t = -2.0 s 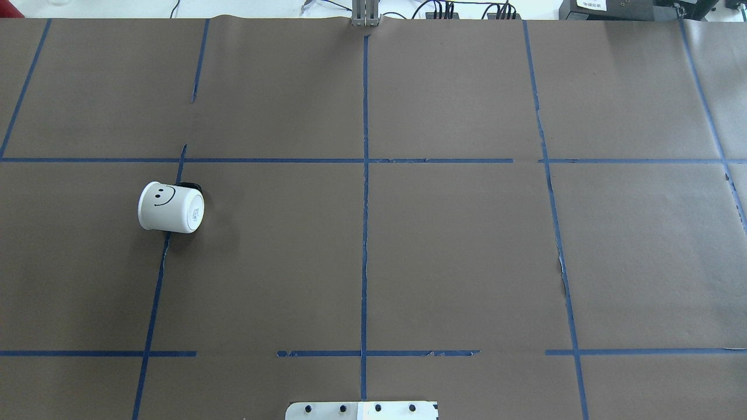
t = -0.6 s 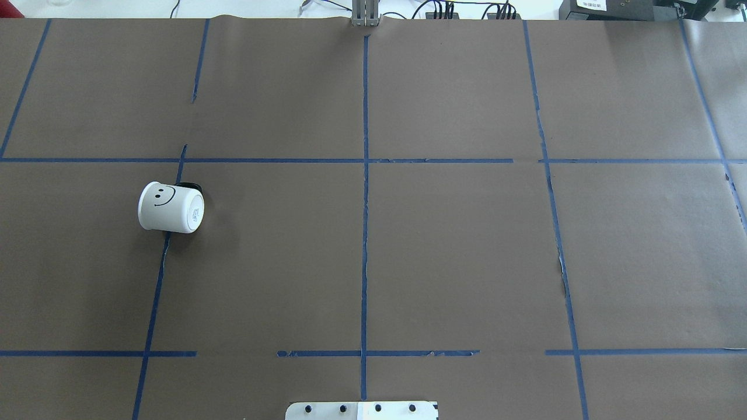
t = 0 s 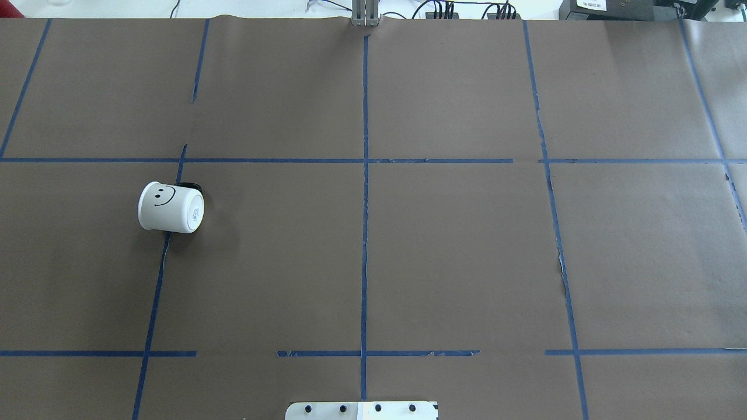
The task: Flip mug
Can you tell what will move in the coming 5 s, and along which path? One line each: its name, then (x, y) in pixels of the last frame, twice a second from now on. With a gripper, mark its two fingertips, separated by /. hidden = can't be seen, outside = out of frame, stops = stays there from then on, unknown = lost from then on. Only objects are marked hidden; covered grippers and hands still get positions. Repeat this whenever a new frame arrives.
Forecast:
robot's left gripper: outside outside outside/(13, 157) (41, 189)/(68, 170) (77, 184)/(93, 164) (123, 187)/(135, 171) (141, 199)/(155, 181) (156, 193)/(169, 174) (161, 192)/(170, 177) (162, 196)/(170, 182) (163, 206)/(171, 193)

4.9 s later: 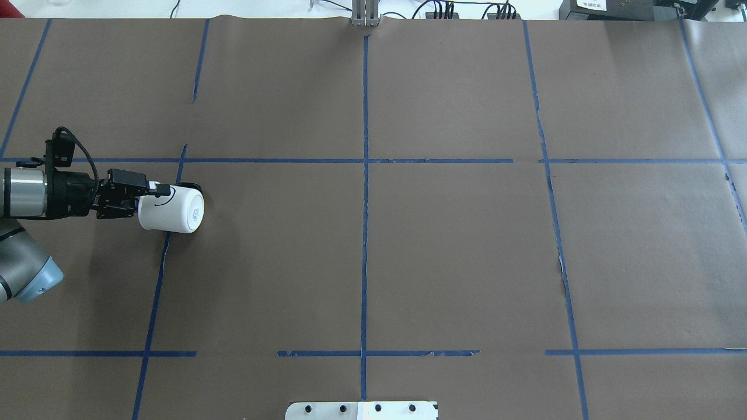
white smiley mug: (172, 208) (173, 209) (181, 208) (191, 204) (221, 185) (270, 164) (317, 160) (346, 174) (358, 190) (362, 203) (365, 213)
robot's left gripper: (162, 204)/(170, 191) (165, 207)/(172, 197) (171, 203)/(174, 197) (179, 195)/(180, 193) (207, 176)/(208, 173) (266, 148)/(267, 145) (325, 137)/(327, 134) (362, 155)/(365, 153) (370, 173)/(372, 171) (374, 186)/(377, 184) (378, 197)/(380, 195)

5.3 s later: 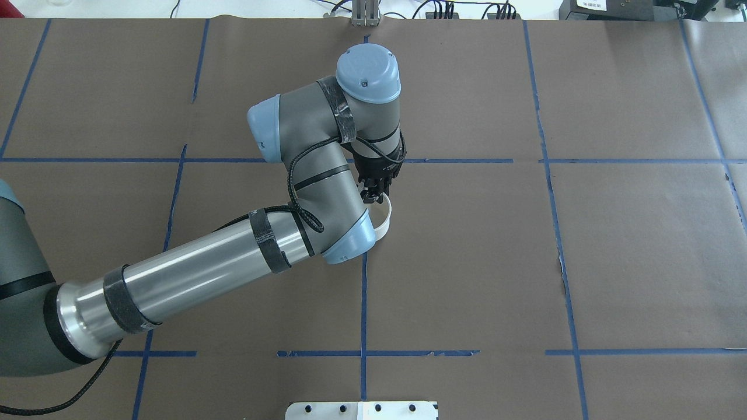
robot's left gripper: (378, 199)/(380, 197) (366, 202)/(387, 180) (311, 156)/(352, 125) (195, 100)/(248, 88) (61, 61)/(116, 73) outside outside outside outside outside outside

